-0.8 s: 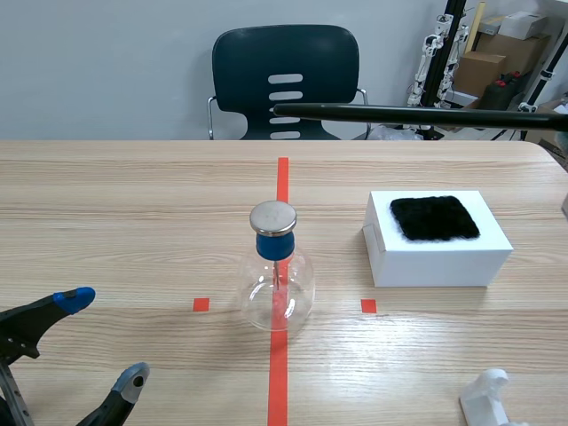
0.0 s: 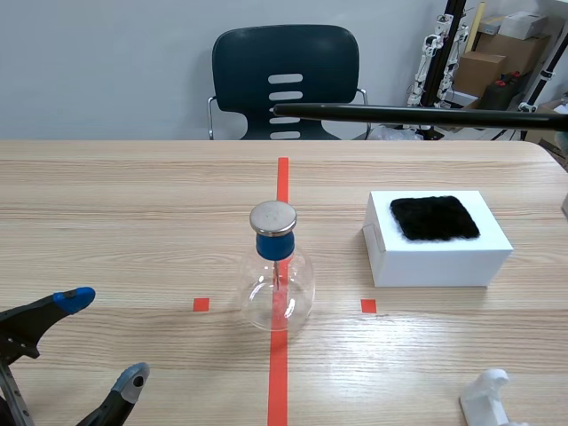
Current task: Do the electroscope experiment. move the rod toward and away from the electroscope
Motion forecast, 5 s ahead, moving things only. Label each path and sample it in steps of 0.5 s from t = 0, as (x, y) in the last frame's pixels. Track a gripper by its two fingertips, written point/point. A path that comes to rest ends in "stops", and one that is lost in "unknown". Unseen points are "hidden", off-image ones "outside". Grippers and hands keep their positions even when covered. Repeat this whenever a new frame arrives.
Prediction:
black rubber rod: (431, 116) (431, 116) (431, 116) (434, 103) (399, 121) (401, 145) (407, 133) hidden (509, 47) stops
robot's right gripper: (566, 147)/outside (566, 147)/outside (566, 147)/outside outside (491, 103)/(493, 88) (480, 151)/(479, 139) (481, 138)/(481, 126) outside outside outside outside

